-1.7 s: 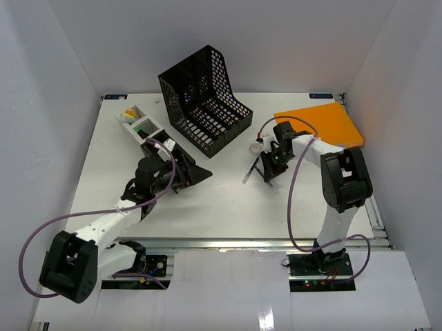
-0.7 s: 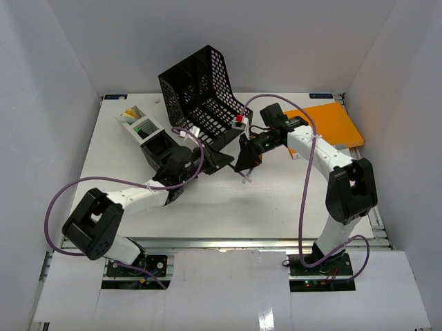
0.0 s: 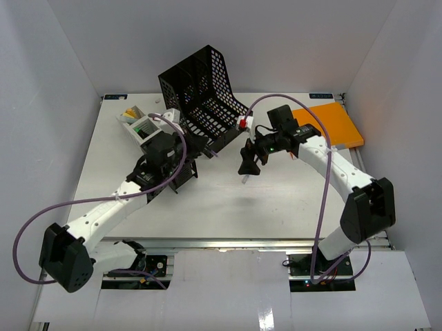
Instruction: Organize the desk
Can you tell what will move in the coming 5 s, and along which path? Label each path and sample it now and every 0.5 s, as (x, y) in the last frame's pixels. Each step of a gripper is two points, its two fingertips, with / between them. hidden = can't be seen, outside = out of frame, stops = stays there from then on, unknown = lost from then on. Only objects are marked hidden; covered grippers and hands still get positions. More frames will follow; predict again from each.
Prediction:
dark pen with clear cap: (207, 147) (170, 141) hidden hidden (151, 148) stops
blue pen: (251, 170) (251, 170) (251, 169) (250, 167) (247, 164) (246, 164) (250, 167) (257, 173) (247, 172) (240, 171) (233, 167)
robot's left gripper: (205, 138)/(207, 138) (153, 127)/(155, 127) (146, 130)/(161, 127) (146, 132)/(166, 130) (156, 163)/(173, 160) (156, 168)/(172, 165) (159, 168)/(174, 165) (184, 171)/(194, 167) (214, 164)/(224, 159) (225, 158)/(233, 153) (229, 155)/(230, 155)
robot's right gripper: (238, 172)/(243, 155) (246, 165)/(257, 150) (246, 170)/(259, 163) (246, 171)/(257, 169) (243, 167)/(253, 166) (241, 162)/(254, 162) (251, 164)/(255, 164) (257, 177)/(258, 177) (244, 173)/(245, 172) (236, 165)/(236, 164) (230, 164)/(230, 163)

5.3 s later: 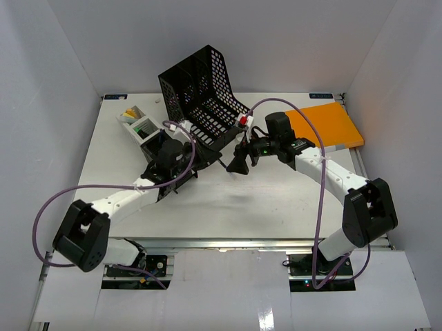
blue pen: (220, 161) (177, 146) hidden hidden (148, 146) stops
clear tape roll: (241, 139) (241, 139) (241, 139) (241, 139) (242, 139) (243, 139) (239, 147) (193, 155) hidden (177, 165) (177, 165)
robot's left gripper: (218, 153)/(219, 153) (152, 124)/(154, 123) (148, 127)/(150, 127) (138, 133)/(158, 129) (134, 153)/(155, 149) (137, 165)/(156, 159) (143, 168)/(160, 162) (145, 171)/(161, 165) (144, 173)/(160, 167) (146, 173)/(163, 168) (160, 175)/(173, 171)
robot's right gripper: (226, 168)/(233, 154) (237, 164)/(243, 148) (238, 159)/(247, 146) (243, 145)/(257, 142) (243, 138)/(252, 137) (246, 138)/(251, 138) (248, 148)/(249, 148) (184, 139)/(185, 137) (172, 163)/(176, 153) (195, 146)/(204, 129) (273, 164)/(287, 148)

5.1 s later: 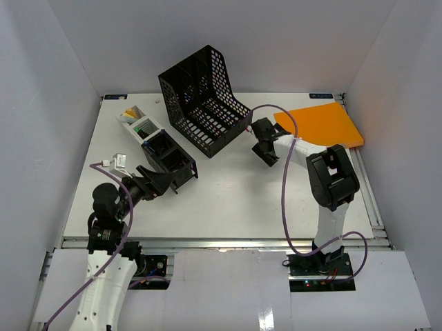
robot's left gripper: (163, 177)/(175, 173) (167, 181)/(178, 177) (167, 182)/(178, 178) (169, 181)/(179, 178) (177, 179)/(186, 177) (220, 175)/(231, 173) (252, 148)/(265, 139) (272, 140)/(284, 130) (283, 141)/(293, 130) (279, 143)/(289, 131) (291, 129)/(299, 116)
robot's right gripper: (278, 159)/(293, 144) (287, 155)/(302, 142) (289, 154)/(303, 141) (294, 152)/(307, 142) (297, 142)/(310, 134) (302, 137)/(315, 129) (303, 138)/(317, 131) (304, 138)/(318, 130) (306, 140)/(319, 133) (305, 142)/(319, 135) (307, 144)/(321, 137)

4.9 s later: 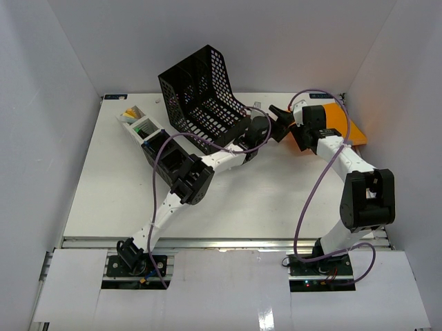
orange folder: (322, 127) (319, 132) (319, 134) (301, 143) (272, 141) (272, 140) (271, 137) (259, 132) (239, 87) (219, 73) (213, 76)
robot's left gripper: (291, 128)/(299, 115) (292, 139)/(298, 127) (294, 137)/(297, 130) (284, 151)/(284, 151) (252, 140)/(252, 140) (253, 137)/(253, 137) (255, 135)/(255, 135) (242, 121)/(250, 107) (174, 84)/(187, 75) (142, 146)/(161, 144) (137, 166)/(156, 162)
robot's right gripper: (307, 143)/(321, 136) (309, 145)/(327, 137) (313, 149)/(334, 137) (306, 159)/(327, 148) (291, 200)/(298, 177) (271, 191)/(278, 166) (270, 171)/(275, 161) (274, 145)/(276, 143) (259, 92)/(260, 90) (235, 65)/(236, 65) (224, 59)/(224, 59)

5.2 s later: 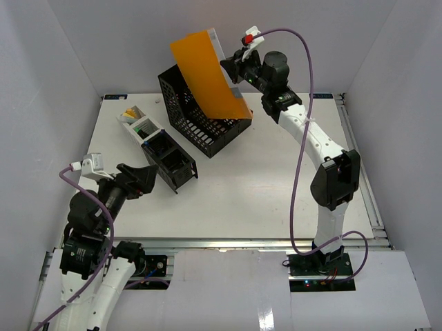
orange folder: (211, 77) (213, 77) (204, 65) (204, 89) (223, 108) (228, 133) (228, 142) (225, 145) (221, 149) (219, 150) (218, 152)
robot's left gripper: (138, 169)/(156, 164) (139, 172)/(157, 166) (139, 174)/(156, 168) (162, 150)/(178, 147) (169, 113)/(187, 125) (196, 121)/(200, 143) (199, 140)/(199, 140) (196, 153)/(196, 153) stops
robot's right gripper: (221, 61)/(222, 61) (223, 62)/(224, 61) (226, 45)/(227, 44) (222, 66)/(222, 65) (254, 89)/(254, 88) (261, 129)/(261, 128) (261, 125)/(261, 124) (249, 124)/(251, 101) (238, 129)/(237, 108) (241, 143)/(240, 129) (245, 147)/(243, 122)

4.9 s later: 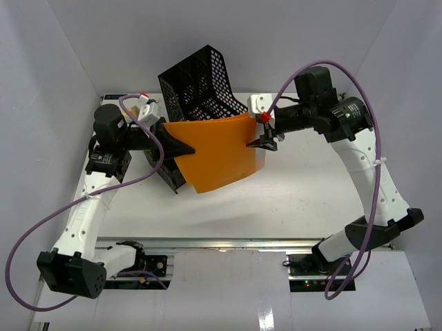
orange folder: (218, 151) (218, 155) (219, 153) (218, 145) (229, 92) (214, 81) (203, 79) (201, 90) (200, 98) (200, 103) (200, 103)
robot's left gripper: (196, 150)/(196, 150) (197, 152)/(197, 152) (197, 155)/(197, 155) (192, 134)/(197, 148) (134, 109)/(162, 128) (115, 145)/(145, 159) (116, 160)/(144, 172) (121, 163)/(148, 174) (124, 163)/(149, 174) (148, 163)/(168, 170) (152, 173)/(170, 179)
robot's right gripper: (244, 145)/(242, 122) (246, 147)/(244, 113) (242, 140)/(239, 118) (242, 133)/(242, 133) (254, 92)/(255, 91) (237, 75)/(238, 75) (221, 72)/(222, 71) (216, 80)/(216, 80) (210, 98)/(224, 82) (257, 116)/(273, 98) (259, 142)/(268, 126)

